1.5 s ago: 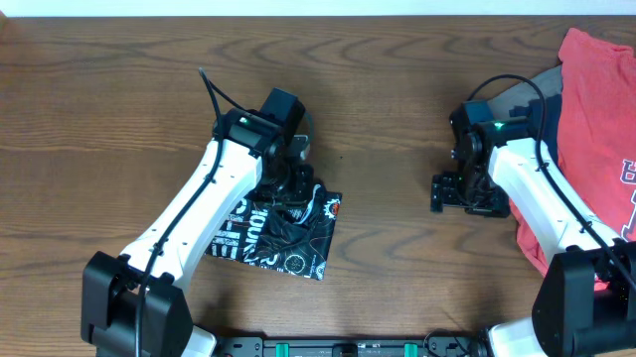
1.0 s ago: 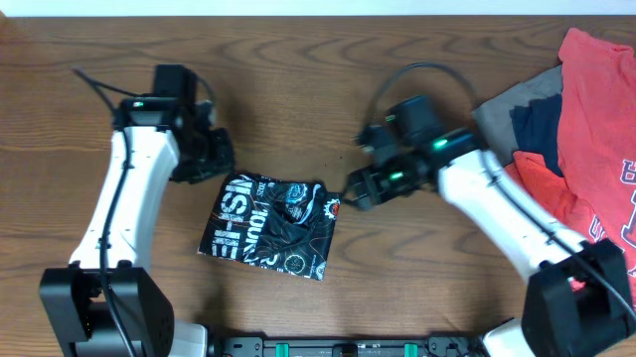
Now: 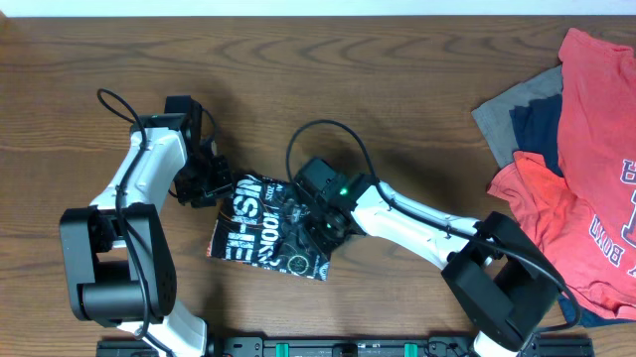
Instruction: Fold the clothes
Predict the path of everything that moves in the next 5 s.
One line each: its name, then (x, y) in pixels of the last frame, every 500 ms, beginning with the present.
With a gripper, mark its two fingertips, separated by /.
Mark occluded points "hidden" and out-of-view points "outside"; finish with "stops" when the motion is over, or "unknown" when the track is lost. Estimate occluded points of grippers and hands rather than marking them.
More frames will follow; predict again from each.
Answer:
robot's left gripper: (216, 203)/(231, 197) (216, 203)/(231, 197) (216, 203)/(231, 197) (216, 203)/(231, 197) (216, 203)/(231, 197) (216, 203)/(231, 197) (216, 203)/(231, 197) (219, 200)/(240, 191) (213, 188)/(251, 174) (224, 192)/(260, 181) (247, 194)/(271, 188)
robot's right gripper: (321, 243)/(323, 242) (330, 250)/(350, 240) (302, 225)/(327, 211) (317, 228)/(318, 227) (294, 232)/(311, 222) (312, 237)/(312, 237) (335, 261)/(349, 255) (324, 246)/(337, 241) (309, 234)/(326, 227) (326, 249)/(341, 244) (333, 244)/(350, 240)

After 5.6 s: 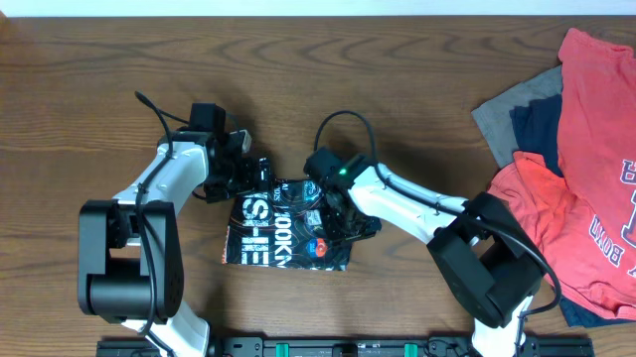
black printed jersey: (288, 224) (316, 200) (324, 198) (325, 200) (322, 207) (320, 208) (320, 208) (323, 211) (326, 215) (294, 171) (181, 139)
robot's left gripper: (235, 194)/(274, 187) (230, 187)/(270, 182) (239, 169)/(264, 167) (261, 192)/(278, 192) (251, 240)/(267, 237) (235, 223)/(273, 214) (269, 160)/(303, 157) (314, 177)/(334, 175) (326, 186)/(326, 186) (277, 148)/(278, 148) (120, 123)/(120, 122)
robot's right gripper: (338, 241)/(355, 237) (365, 190)/(387, 188) (372, 179)/(397, 176) (357, 210)/(375, 207) (363, 181)/(380, 179) (366, 180)/(388, 176) (373, 179)/(400, 173) (376, 184)/(403, 178) (377, 186)/(404, 180) (395, 174)/(426, 172) (408, 175)/(439, 174)

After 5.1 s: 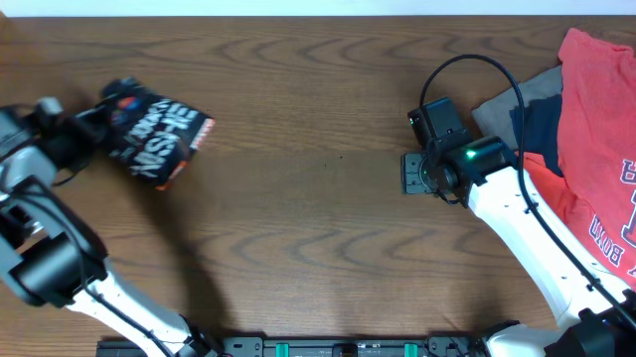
black printed jersey: (154, 133) (105, 149) stops
robot's left gripper: (98, 132)/(98, 131) (53, 170)/(67, 135) (42, 125)/(65, 89) (217, 120)/(256, 108) (233, 223)/(280, 220) (212, 199)/(263, 199) (183, 213)/(239, 218) (179, 218)/(236, 224) stops
robot's right gripper: (408, 175)/(439, 174) (407, 175)/(440, 174) (393, 170)/(442, 171) (406, 153)/(454, 161) (421, 210)/(470, 223) (434, 184)/(485, 198) (461, 207)/(513, 220) (462, 225)/(515, 238) (465, 215)/(519, 222) (460, 203)/(515, 199) (453, 200)/(508, 193)

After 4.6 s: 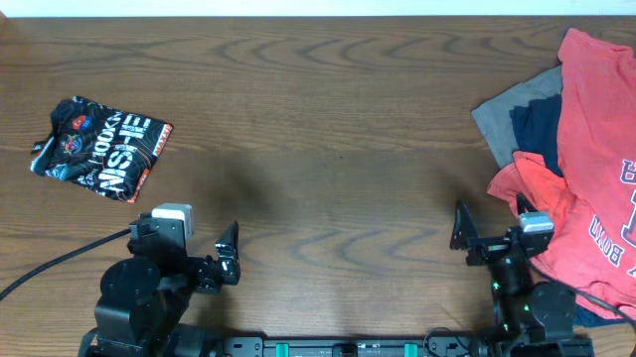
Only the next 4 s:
robot's left gripper: (180, 219)/(237, 224) (180, 219)/(237, 224) (180, 219)/(237, 224) (178, 220)/(235, 225) (168, 227)/(221, 223) (174, 202)/(225, 198) stops

